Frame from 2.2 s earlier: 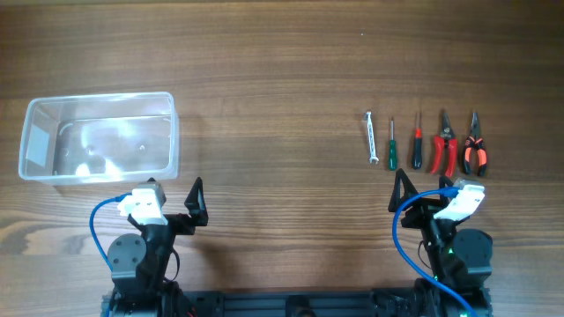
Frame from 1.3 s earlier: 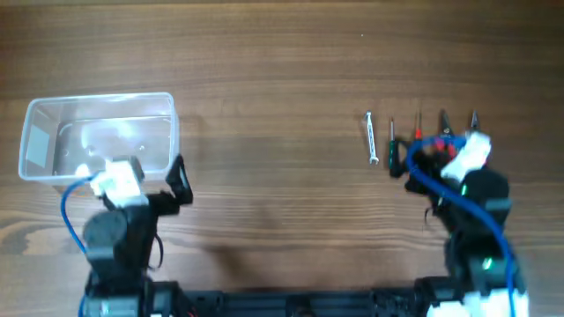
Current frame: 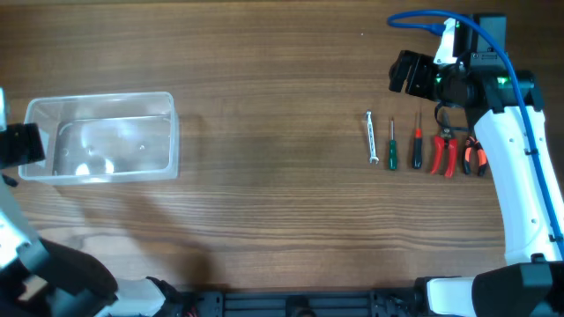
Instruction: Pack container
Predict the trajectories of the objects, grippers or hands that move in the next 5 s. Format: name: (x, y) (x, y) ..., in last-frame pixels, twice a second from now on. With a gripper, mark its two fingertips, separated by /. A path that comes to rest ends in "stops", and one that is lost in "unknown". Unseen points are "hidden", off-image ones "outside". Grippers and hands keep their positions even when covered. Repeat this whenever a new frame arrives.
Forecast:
clear plastic container: (100, 138) (100, 138) (102, 138) (105, 138) (111, 135) (149, 124) (233, 111) (274, 122) (283, 130) (279, 131) (277, 131)
left gripper: (37, 124)/(44, 158) (36, 125)/(41, 153) (39, 128)/(42, 150) (41, 131)/(43, 146) (45, 133)/(47, 144) (80, 119)/(81, 130) (164, 89)/(164, 100) (210, 101)/(210, 111) (221, 110)/(222, 120) (219, 103)/(222, 119) (203, 82)/(211, 110)
right gripper: (391, 85)/(426, 95) (391, 92)/(426, 101) (391, 95)/(426, 105) (391, 98)/(426, 108) (391, 100)/(426, 109) (391, 98)/(426, 108) (391, 98)/(426, 107) (392, 97)/(427, 106) (392, 95)/(427, 105) (393, 93)/(428, 103) (397, 94)/(432, 104)

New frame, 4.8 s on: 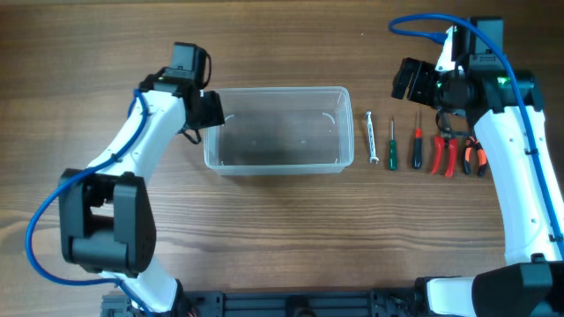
clear plastic container: (279, 131) (273, 130) (269, 129) stops
orange and black pliers: (475, 146) (475, 146) (475, 146) (475, 146) (475, 147) (474, 148) (473, 150) (341, 101) (240, 115) (244, 124) (248, 136)
left gripper: (218, 95)/(223, 122) (181, 63)/(193, 94) (124, 43)/(146, 76) (97, 48)/(123, 79) stops
right gripper: (394, 93)/(429, 103) (402, 96)/(436, 105) (449, 107)/(482, 119) (492, 136)/(522, 153) (463, 147)/(489, 154) (463, 151)/(486, 156) (463, 154)/(483, 158) (346, 119)/(360, 112) (259, 126)/(262, 112) (256, 134)/(257, 119) (263, 131)/(270, 112)

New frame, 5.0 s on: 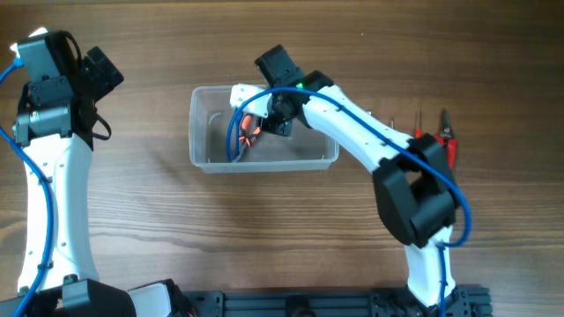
red-handled snips: (444, 145) (444, 145) (444, 145) (444, 145) (445, 148) (375, 90) (286, 112) (276, 132) (280, 129) stops
right gripper: (263, 131)/(270, 112) (333, 135)/(349, 128) (403, 139)/(428, 145) (431, 147)/(455, 155) (434, 152)/(454, 158) (377, 112)/(393, 109) (299, 125)/(304, 112) (289, 137)/(289, 121) (356, 91)/(381, 85) (388, 114)/(416, 114) (404, 150)/(427, 153)

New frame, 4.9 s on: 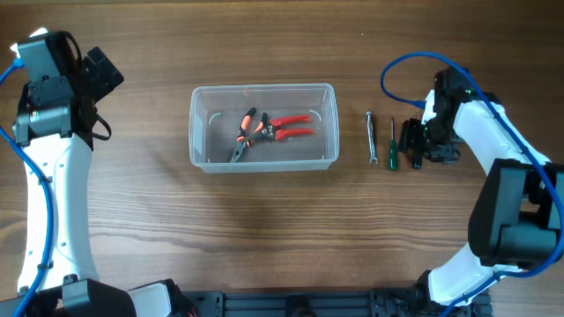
black and red screwdriver: (418, 143) hidden (403, 124) (332, 68) (296, 116) (275, 144) stops
green screwdriver: (392, 146) (392, 146) (392, 146) (392, 146) hidden hidden hidden (392, 146) (392, 146) (391, 146) (399, 119)
right gripper: (403, 149)/(428, 151) (409, 157)/(421, 158) (397, 141)/(409, 142) (338, 96)/(348, 91) (309, 129)/(313, 121) (305, 148)/(308, 140) (337, 147)/(349, 144) (369, 146)/(389, 147) (383, 149)/(403, 151) (384, 153)/(398, 155) (391, 134)/(402, 136)

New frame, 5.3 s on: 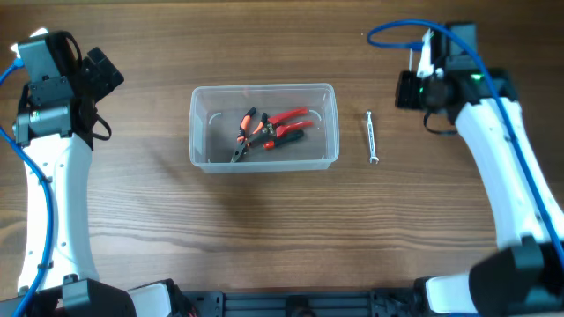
green screwdriver: (410, 78) hidden (282, 144) (282, 155) (283, 155) (283, 155) (283, 155) (283, 155) (283, 155) (285, 153) (291, 150)
small silver wrench: (372, 137) (372, 137) (372, 137) (372, 137) (372, 137) (372, 135) (374, 130) (380, 128) hidden (270, 146) (273, 154)
right gripper: (402, 102)/(413, 103) (320, 130)/(327, 122) (294, 151)/(297, 143) (326, 129)/(338, 121) (373, 101)/(392, 100) (370, 121)/(385, 121) (370, 125)/(378, 125) (360, 121)/(368, 120) (285, 120)/(292, 112) (267, 145)/(268, 136) (267, 140)/(271, 128)

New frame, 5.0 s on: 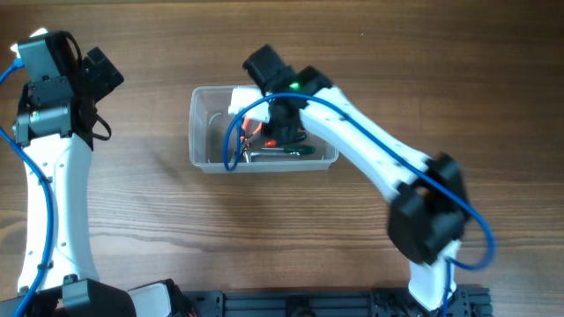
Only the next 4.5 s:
left gripper: (97, 48)/(123, 79) (97, 48)/(123, 79) (97, 48)/(123, 79) (97, 48)/(123, 79) (97, 48)/(123, 79) (97, 48)/(123, 79) (97, 48)/(123, 79) (101, 61)/(128, 95) (110, 105)/(142, 132) (115, 178)/(155, 158)
right gripper: (267, 140)/(271, 128) (331, 79)/(354, 104) (351, 107)/(376, 137) (418, 78)/(440, 115) (396, 147)/(455, 133) (387, 166)/(439, 155) stops

